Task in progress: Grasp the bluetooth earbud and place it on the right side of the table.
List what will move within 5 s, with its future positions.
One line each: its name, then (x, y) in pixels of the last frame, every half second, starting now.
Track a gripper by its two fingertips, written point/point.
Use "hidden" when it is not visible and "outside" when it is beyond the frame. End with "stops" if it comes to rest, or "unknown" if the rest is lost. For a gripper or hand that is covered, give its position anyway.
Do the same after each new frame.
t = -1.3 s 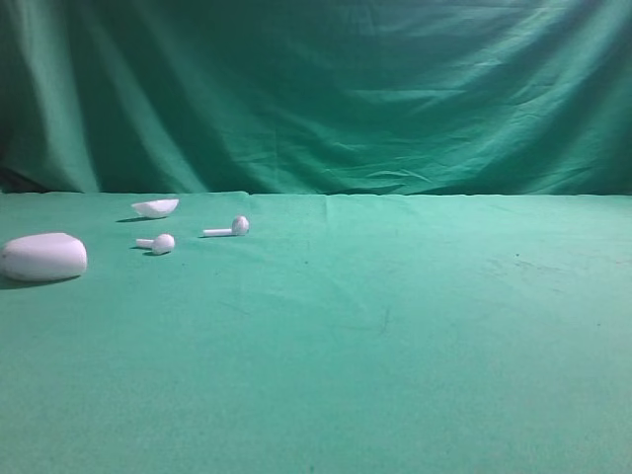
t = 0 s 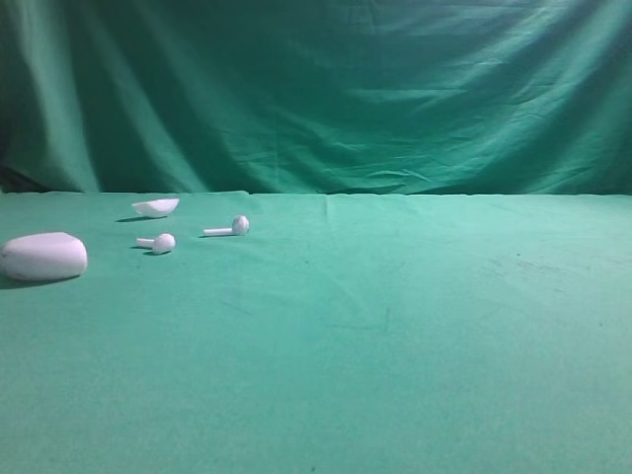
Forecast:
white bluetooth earbud: (230, 227) (230, 227) (230, 227) (230, 227) (230, 227) (230, 227) (230, 227) (231, 192) (318, 82) hidden (630, 199)
black robot gripper: outside outside outside (355, 104)/(391, 108) (233, 179)/(292, 181) (215, 224)/(274, 224) (223, 232)/(261, 232) (230, 197)/(254, 198) (231, 154)/(255, 156) outside outside

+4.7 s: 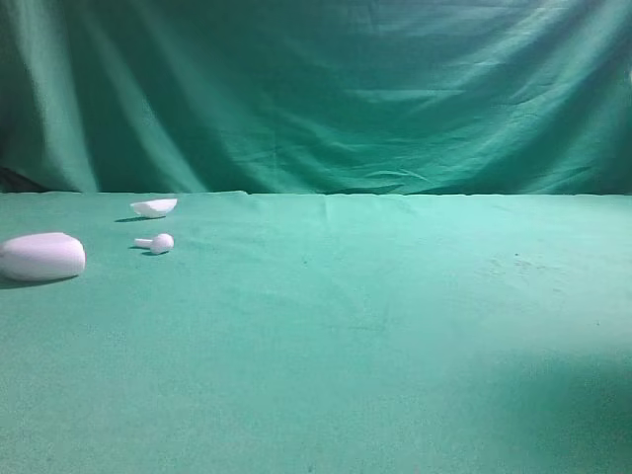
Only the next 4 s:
white bluetooth earbud: hidden (628, 220) (624, 254) stops

